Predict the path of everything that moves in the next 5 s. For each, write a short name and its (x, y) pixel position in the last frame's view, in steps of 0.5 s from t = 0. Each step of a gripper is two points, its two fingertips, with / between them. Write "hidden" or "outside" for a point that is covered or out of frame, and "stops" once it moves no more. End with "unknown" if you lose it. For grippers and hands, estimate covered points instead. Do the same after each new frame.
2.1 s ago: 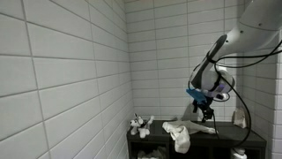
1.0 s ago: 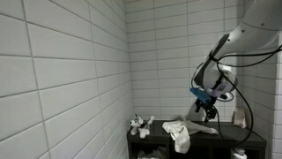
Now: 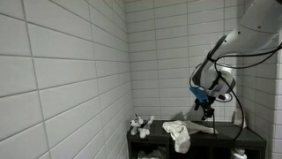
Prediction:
black robot gripper: (195, 110)/(203, 120) (195, 110)/(202, 120) (195, 110)/(202, 120) (196, 110)/(203, 120) (199, 109)/(204, 119) (204, 111)/(206, 121) (209, 116)/(210, 126) (217, 124)/(218, 134) (219, 127)/(219, 137) (215, 125)/(215, 134) (211, 122)/(211, 131)

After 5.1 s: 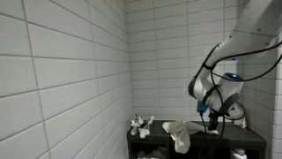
black robot gripper: (210, 122)/(210, 130) (206, 117)/(206, 124) (203, 112)/(202, 119) (202, 111)/(201, 117) (202, 111)/(201, 116) (202, 110)/(201, 115) (204, 113)/(203, 117) (206, 118)/(205, 123) (207, 118)/(207, 124) (210, 119)/(210, 124) (210, 121)/(211, 126)

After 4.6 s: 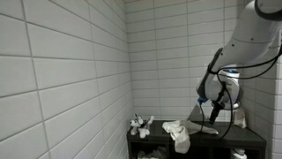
black robot gripper: (211, 119)/(211, 124) (210, 121)/(210, 127) (208, 125)/(209, 132) (208, 122)/(209, 128) (208, 122)/(209, 127) (207, 124)/(208, 130) (207, 126)/(208, 132) (207, 127)/(208, 133) (207, 128)/(208, 132) (208, 129)/(209, 131) (209, 127)/(210, 129)

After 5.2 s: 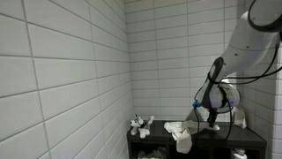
white towel: (187, 132) (189, 131) (191, 131) (193, 131) (195, 131) stops
black robot gripper: (210, 126)/(211, 128) (213, 122)/(214, 124) (214, 121)/(215, 123) (217, 121)/(218, 123) (218, 120)/(220, 123) (215, 119)/(218, 124) (213, 119)/(215, 125) (213, 120)/(215, 127) (214, 121)/(216, 129) (213, 120)/(214, 127) (209, 122)/(212, 130)

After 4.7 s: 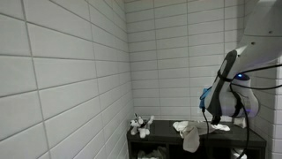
black robot gripper: (211, 118)/(213, 125) (209, 125)/(213, 134) (215, 129)/(221, 139) (217, 132)/(227, 145) (221, 137)/(235, 148) (225, 138)/(237, 148) (226, 140)/(237, 149) (225, 141)/(235, 151) (221, 142)/(231, 152) (217, 143)/(226, 153) (214, 143)/(223, 153)

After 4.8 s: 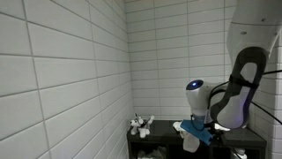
black robot gripper: (214, 143)/(223, 153) (214, 143)/(223, 153) (214, 143)/(223, 153) (213, 144)/(222, 153) (211, 144)/(220, 154) (203, 145)/(210, 155) (195, 145)/(200, 155) (185, 140)/(187, 151) outside outside outside

